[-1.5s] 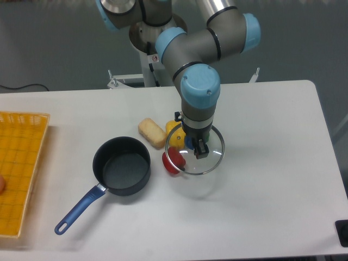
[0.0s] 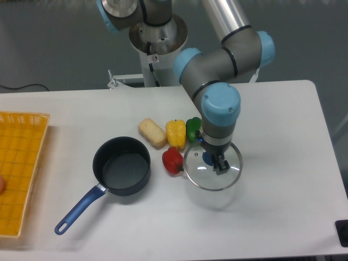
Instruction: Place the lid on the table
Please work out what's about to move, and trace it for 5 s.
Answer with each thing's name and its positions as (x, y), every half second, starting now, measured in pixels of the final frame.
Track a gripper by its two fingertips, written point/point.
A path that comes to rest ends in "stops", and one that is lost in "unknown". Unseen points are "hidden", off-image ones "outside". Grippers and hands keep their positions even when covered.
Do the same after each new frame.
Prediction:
glass lid with blue knob: (213, 165) (226, 171) (228, 175) (228, 176) (227, 177) (225, 179) (224, 180) stops
gripper: (215, 168)/(209, 150) (228, 174)/(221, 157) (232, 179)/(225, 162) (232, 180)/(224, 163) (232, 182)/(224, 165) (230, 183)/(222, 167) (228, 184)/(220, 168) (228, 185)/(219, 169) (229, 187)/(219, 168) (230, 188)/(218, 166) (229, 178)/(216, 153)

